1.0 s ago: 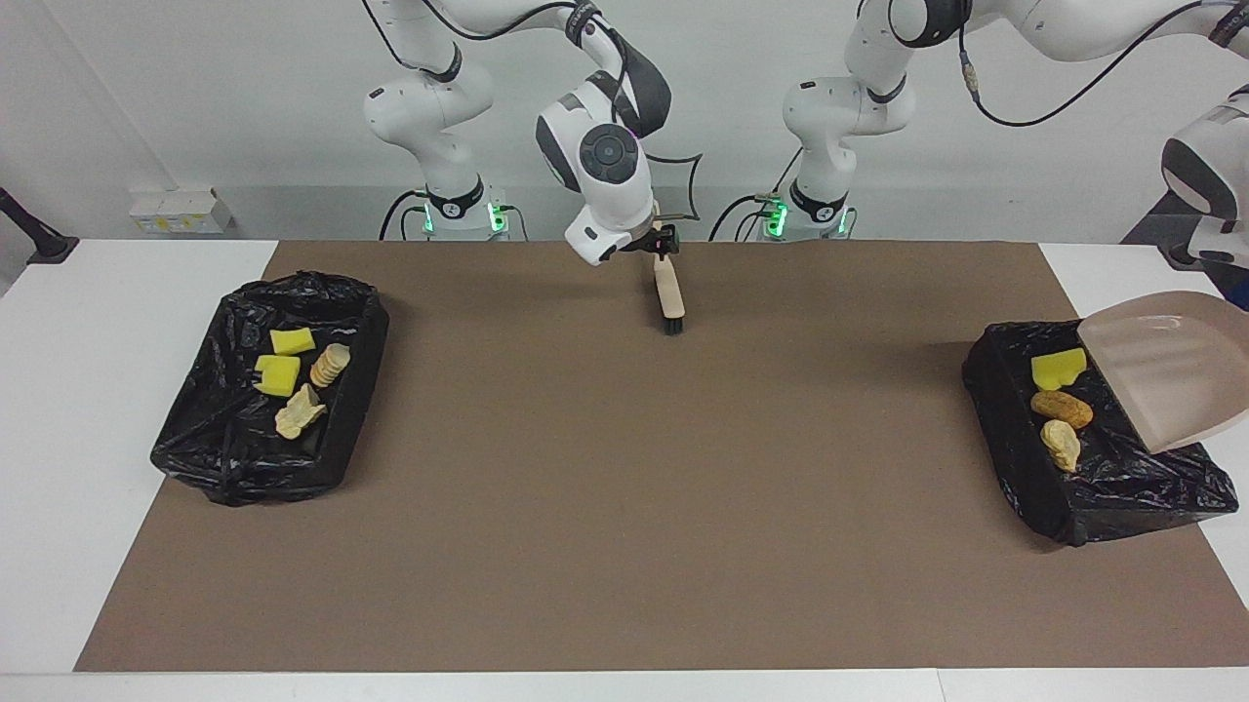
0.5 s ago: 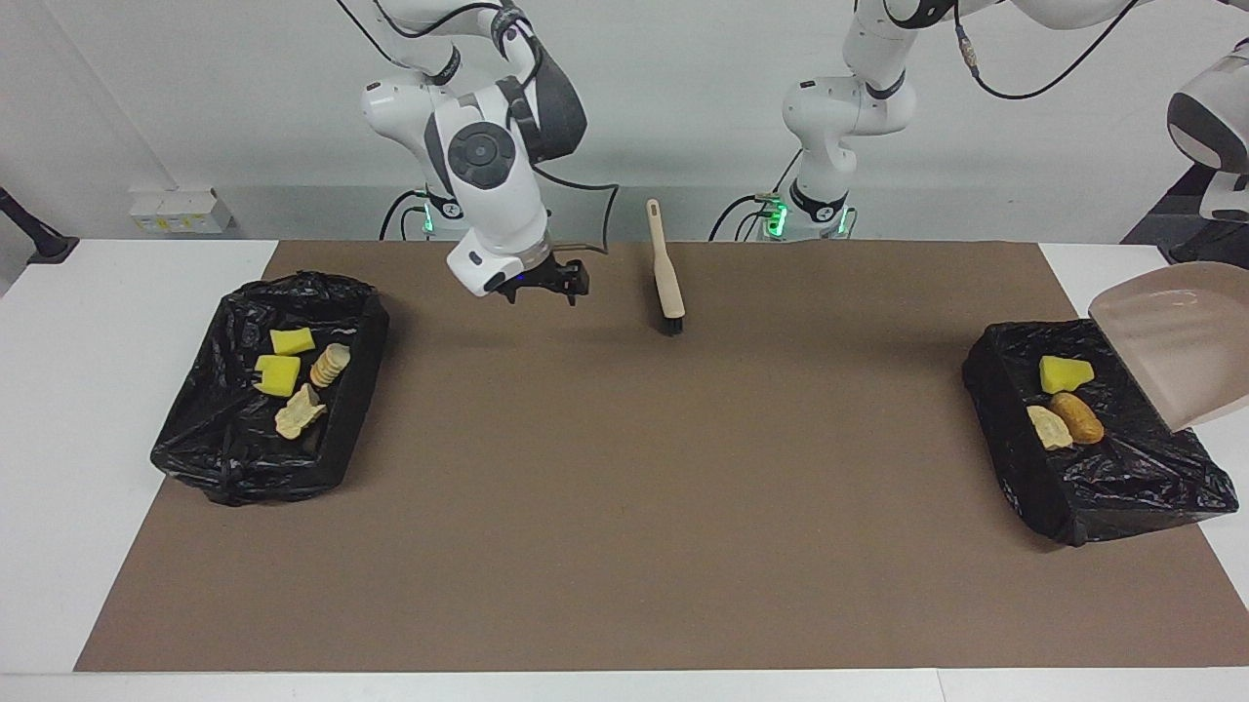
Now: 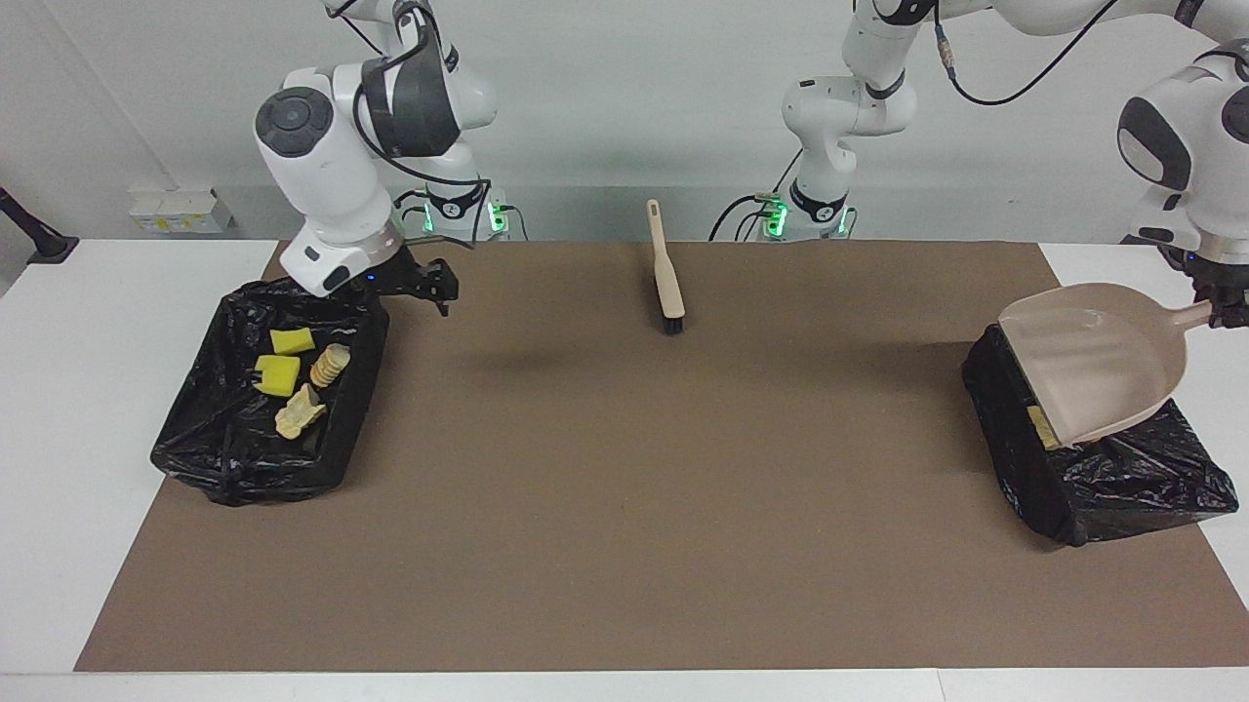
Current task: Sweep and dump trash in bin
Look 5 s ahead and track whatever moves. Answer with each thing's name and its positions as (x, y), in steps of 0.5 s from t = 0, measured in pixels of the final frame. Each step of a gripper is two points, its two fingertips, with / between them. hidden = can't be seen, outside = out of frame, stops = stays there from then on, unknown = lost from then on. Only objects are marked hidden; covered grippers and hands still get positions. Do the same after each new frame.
beige dustpan: (1097, 359) (952, 375) (794, 399) (710, 432) (681, 441) (655, 438) stops
robot's left gripper: (1198, 305)/(1212, 323) (1017, 319)/(1031, 336) (847, 323)/(864, 334) (729, 353)/(747, 358) (675, 362)/(693, 366) (646, 356)/(664, 359) (656, 366)/(674, 370) (689, 367)/(744, 370) (800, 342)/(861, 347) (902, 307)/(973, 315) (933, 266)/(1005, 274)
robot's right gripper: (372, 316)/(435, 312) (271, 299)/(341, 303) (251, 254)/(321, 261) (261, 247)/(328, 257) (267, 248)/(333, 258) (280, 254)/(349, 261) (285, 256)/(355, 262) (275, 255)/(344, 262) (262, 254)/(331, 261) stops

